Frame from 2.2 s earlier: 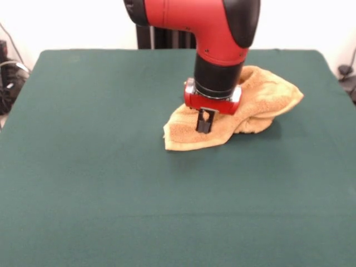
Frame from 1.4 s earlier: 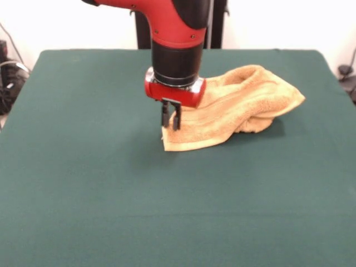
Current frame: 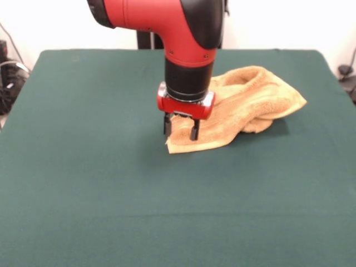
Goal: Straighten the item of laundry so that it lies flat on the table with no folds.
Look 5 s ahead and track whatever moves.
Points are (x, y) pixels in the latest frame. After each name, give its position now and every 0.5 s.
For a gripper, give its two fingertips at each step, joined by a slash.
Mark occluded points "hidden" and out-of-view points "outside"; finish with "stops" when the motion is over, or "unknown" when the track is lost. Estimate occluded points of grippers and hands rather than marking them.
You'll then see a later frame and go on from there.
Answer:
orange towel: (235, 109) (235, 109) (235, 109) (235, 109) (236, 109) (241, 114) (243, 118) (244, 120) (247, 123) (260, 129) (283, 128)
gripper: (195, 139)/(176, 134) (195, 139)/(176, 134) (195, 140)/(176, 134) (195, 140)/(176, 134) (195, 139)/(176, 133) (221, 147)/(200, 143) (242, 159)/(220, 154) (242, 160)/(220, 156) (246, 168)/(225, 162) (274, 183)/(253, 174) (315, 181)/(297, 170)

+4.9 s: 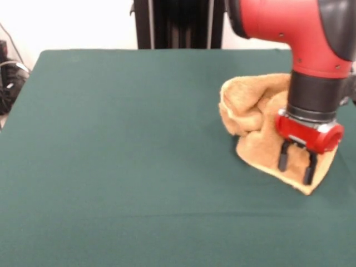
orange towel: (280, 129) (284, 127) (280, 128) (273, 130) (265, 128) (262, 121) (259, 116) stops
gripper: (309, 183)/(290, 171) (337, 176)/(319, 165) (312, 171)/(312, 171) (297, 174)/(291, 170) (286, 179)/(268, 168) (278, 144)/(262, 133) (253, 84)/(238, 74) (192, 83)/(181, 72) (192, 88)/(184, 77) (207, 86)/(198, 75) (193, 79)/(183, 68)

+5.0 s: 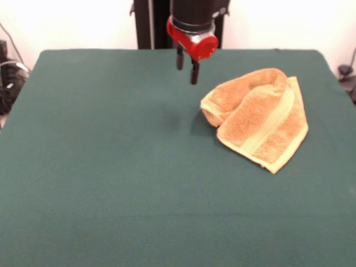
orange towel: (259, 116) (259, 116) (259, 116) (259, 116) (259, 116) (258, 116) (258, 116) (257, 116) (254, 115) (233, 115) (199, 116)
gripper: (193, 79)/(183, 68) (197, 81)/(187, 70) (217, 90)/(203, 81) (223, 103)/(206, 95) (218, 111)/(200, 104) (221, 113)/(204, 107) (225, 113)/(208, 107) (218, 111)/(218, 111) (214, 112)/(214, 112) (195, 115)/(195, 115) (157, 105)/(157, 105)

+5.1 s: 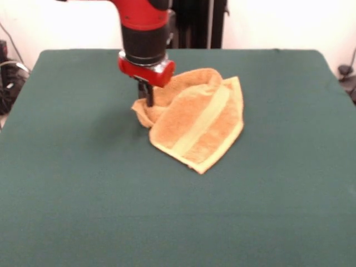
orange towel: (192, 116) (182, 115) (181, 115) (173, 114) (167, 112) (161, 111) (154, 108) (145, 102) (142, 101) (141, 99) (134, 95)
gripper: (148, 102)/(148, 102) (141, 100)/(141, 100) (139, 100)/(139, 100) (129, 89)/(129, 89) (125, 77)/(125, 77) (121, 73)/(121, 73) (119, 58)/(119, 58) (116, 47)/(116, 47) (115, 45)/(115, 45) (120, 42)/(120, 42) (115, 24)/(115, 24)

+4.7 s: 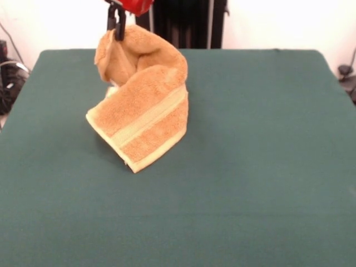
orange towel: (140, 97) (131, 93) (136, 98) (144, 108) (147, 107) (147, 105) (142, 92) (140, 84) (142, 88) stops
gripper: (119, 36)/(119, 36) (115, 20)/(115, 20) (124, 45)/(124, 45) (150, 87)/(150, 87) (159, 89)/(159, 89) (153, 76)/(153, 76) (136, 39)/(136, 39) (128, 26)/(128, 26) (140, 49)/(140, 49) stops

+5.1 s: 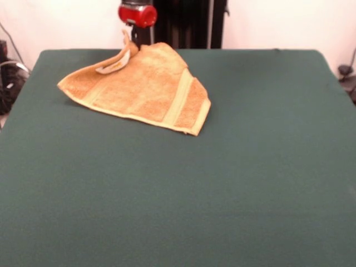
orange towel: (142, 88) (142, 86) (142, 72) (142, 70) (142, 71) (142, 71) (141, 73) (136, 78) (126, 86) (116, 89) (112, 91)
gripper: (141, 49)/(141, 49) (139, 47)/(139, 47) (121, 39)/(121, 39) (110, 45)/(110, 45) (109, 46)/(109, 46) (109, 51)/(100, 44) (104, 55)/(95, 47) (86, 59)/(75, 52) (60, 73)/(48, 67) (58, 82)/(46, 75) (82, 46)/(71, 40)

